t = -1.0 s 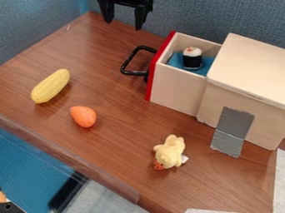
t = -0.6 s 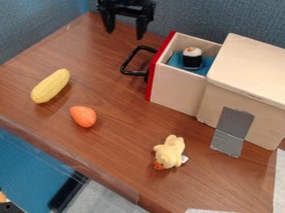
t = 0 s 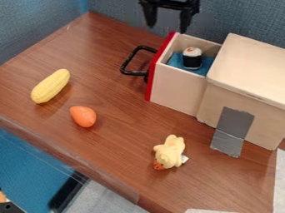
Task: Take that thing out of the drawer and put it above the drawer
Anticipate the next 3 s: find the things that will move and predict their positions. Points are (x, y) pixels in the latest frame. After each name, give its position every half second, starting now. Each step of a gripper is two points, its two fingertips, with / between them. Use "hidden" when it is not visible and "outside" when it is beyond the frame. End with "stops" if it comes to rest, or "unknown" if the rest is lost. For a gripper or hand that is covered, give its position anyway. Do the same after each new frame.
toy sushi roll: (192, 58) (192, 58) (192, 56) (190, 51) (188, 46) (194, 39) (236, 30)
black robot gripper: (151, 27)/(183, 33) (166, 35)/(197, 42) (172, 39)/(202, 46) (174, 39)/(199, 45) (176, 39)/(196, 44) (185, 37)/(203, 41) (225, 28)/(244, 33)

